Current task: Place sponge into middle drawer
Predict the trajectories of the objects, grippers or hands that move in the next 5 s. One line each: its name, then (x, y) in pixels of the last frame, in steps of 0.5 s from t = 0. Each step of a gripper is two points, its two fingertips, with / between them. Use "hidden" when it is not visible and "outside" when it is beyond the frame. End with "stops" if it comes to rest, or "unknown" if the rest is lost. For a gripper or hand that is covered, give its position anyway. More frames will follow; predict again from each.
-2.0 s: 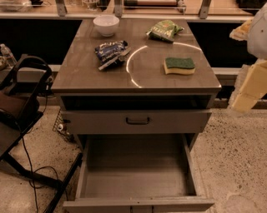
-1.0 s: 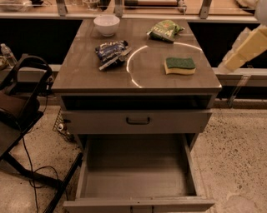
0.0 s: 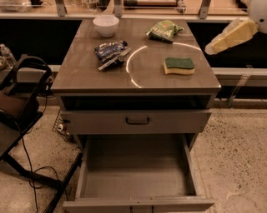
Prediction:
green and yellow sponge: (179, 66) (179, 66) (179, 66) (179, 66) (177, 66) (172, 69) (171, 70) stops
robot gripper: (207, 51)/(229, 0) (195, 52)/(220, 7) (183, 63)/(205, 28) (177, 72)/(196, 42) (171, 80)/(184, 55) (170, 78)/(178, 60) (170, 77)/(176, 62) stops

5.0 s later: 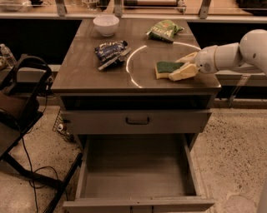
green and yellow sponge: (171, 70) (172, 69) (176, 65) (178, 54) (181, 62) (191, 90) (199, 119) (191, 129) (188, 134) (172, 157) (160, 169)
robot gripper: (170, 77)/(175, 62) (171, 76)/(177, 61) (174, 72)/(181, 56) (177, 63)/(184, 45) (180, 70)/(186, 52) (190, 99)/(197, 79) (198, 129)/(205, 108) (190, 139)/(196, 119) (186, 144)/(192, 124) (171, 167)/(177, 148) (159, 178)/(164, 160)

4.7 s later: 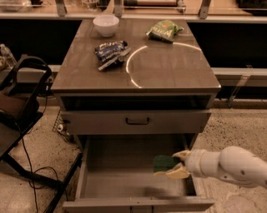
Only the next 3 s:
green and yellow sponge: (167, 165) (156, 171) (150, 174) (146, 175) (145, 175) (145, 174) (145, 173)
robot gripper: (166, 174)/(172, 156) (155, 180)/(160, 162) (149, 182)/(154, 165) (146, 182)/(151, 166) (145, 182)/(149, 165) (144, 181)/(150, 164) (143, 182)/(154, 160)

